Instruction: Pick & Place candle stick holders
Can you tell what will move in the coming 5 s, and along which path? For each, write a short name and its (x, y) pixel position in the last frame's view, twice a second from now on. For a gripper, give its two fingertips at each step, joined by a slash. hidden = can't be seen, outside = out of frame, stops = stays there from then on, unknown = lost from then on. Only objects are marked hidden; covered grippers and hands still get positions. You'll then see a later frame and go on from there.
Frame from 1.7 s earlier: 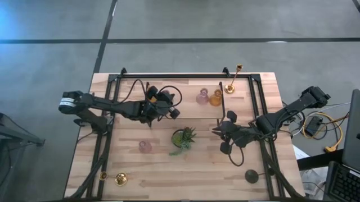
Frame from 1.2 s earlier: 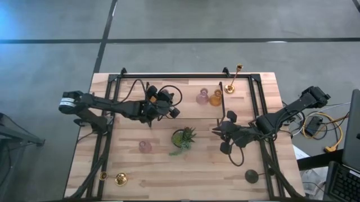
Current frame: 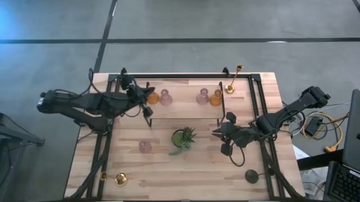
gold candlestick holder: (233, 80) (233, 80) (233, 80) (233, 80) (233, 80) (233, 80) (233, 80) (233, 80) (235, 75) (237, 68) (236, 61)
robot's left gripper: (152, 86)/(152, 86) (143, 99)/(143, 99) (137, 103)/(137, 103) (130, 99)/(130, 99) (127, 98)/(127, 98) stops
robot's right gripper: (212, 134)/(212, 132) (216, 137)/(217, 136) (224, 128)/(224, 127) (236, 97)/(236, 96) (243, 86)/(244, 86) (241, 83)/(243, 83) (238, 83)/(239, 82) (232, 80)/(237, 77) (230, 76)/(234, 74) (232, 70)/(232, 70) (236, 55)/(236, 55)

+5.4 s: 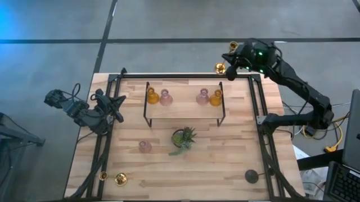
gold candlestick holder: (226, 58) (218, 66) (213, 72) (210, 76) (211, 79) stops
robot's left gripper: (126, 97)/(127, 97) (126, 97)/(127, 97) (126, 97)/(127, 97) (126, 97)/(127, 97) (127, 97)/(127, 97) (127, 97)/(127, 97) (127, 97)/(127, 97) (127, 97)/(127, 97) (127, 97)/(127, 98) (127, 100)/(128, 100) (126, 127)/(126, 127)
robot's right gripper: (222, 55)/(222, 55) (211, 65)/(211, 65) (209, 70)/(209, 70) (206, 74)/(206, 74) (207, 76)/(207, 76) (208, 77)/(208, 77) (208, 77)/(208, 77) (207, 78)/(208, 77) (208, 79)/(211, 72) (228, 79)/(232, 73) (236, 85)/(239, 81)

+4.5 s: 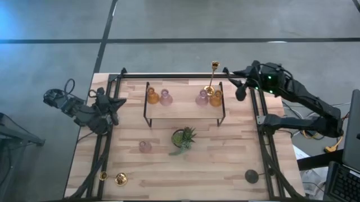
robot's left gripper: (127, 100)/(128, 100) (126, 127)/(126, 127) (119, 143)/(119, 143) (110, 158)/(110, 158) (110, 169)/(110, 169) (113, 171)/(111, 172) (116, 171)/(110, 174) (116, 174)/(109, 177) (116, 178)/(109, 181) (118, 181)/(111, 184) (115, 183)/(114, 183)
robot's right gripper: (228, 79)/(232, 73) (236, 85)/(239, 81) (239, 84)/(241, 82) (240, 83)/(240, 82) (239, 78)/(240, 77) stops

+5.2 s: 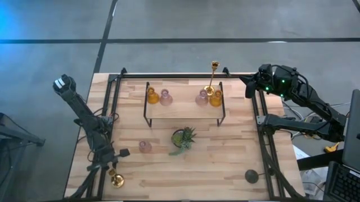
gold candlestick holder: (116, 178) (119, 172) (125, 142) (126, 98) (140, 81) (153, 67) (157, 65) (157, 69) (157, 75) (157, 78) (157, 78)
robot's left gripper: (117, 182)/(116, 182) (121, 175)/(120, 176) (126, 143)/(126, 144) (126, 95)/(127, 96) (144, 76)/(144, 77) (153, 62)/(153, 62) (157, 59)/(158, 60) (158, 64)/(158, 65) (158, 69)/(158, 70) (159, 73)/(159, 73) (159, 73)/(159, 73)

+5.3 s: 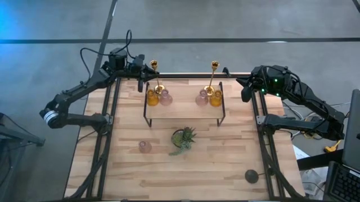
robot's left gripper: (159, 72)/(159, 75) (158, 70)/(159, 75) (148, 69)/(150, 76) (131, 80)/(133, 86) (117, 92)/(120, 97) (134, 97)/(135, 102) (142, 116)/(141, 123) (137, 134)/(137, 140) (134, 143)/(135, 149) (133, 145)/(134, 151) (139, 150)/(138, 156)

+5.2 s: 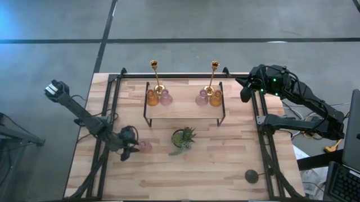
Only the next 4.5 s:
pink glass vase: (145, 146) (146, 146) (147, 146) (147, 146) (147, 145) (150, 143) (164, 134) (178, 119) (183, 110) (183, 107)
robot's left gripper: (140, 146)/(140, 152) (144, 142)/(143, 148) (146, 143)/(145, 149) (148, 143)/(148, 149) (149, 142)/(149, 148) (152, 144)/(152, 148) (165, 128)/(167, 133) (182, 114)/(185, 119) (183, 104)/(186, 108) (184, 100)/(188, 104)

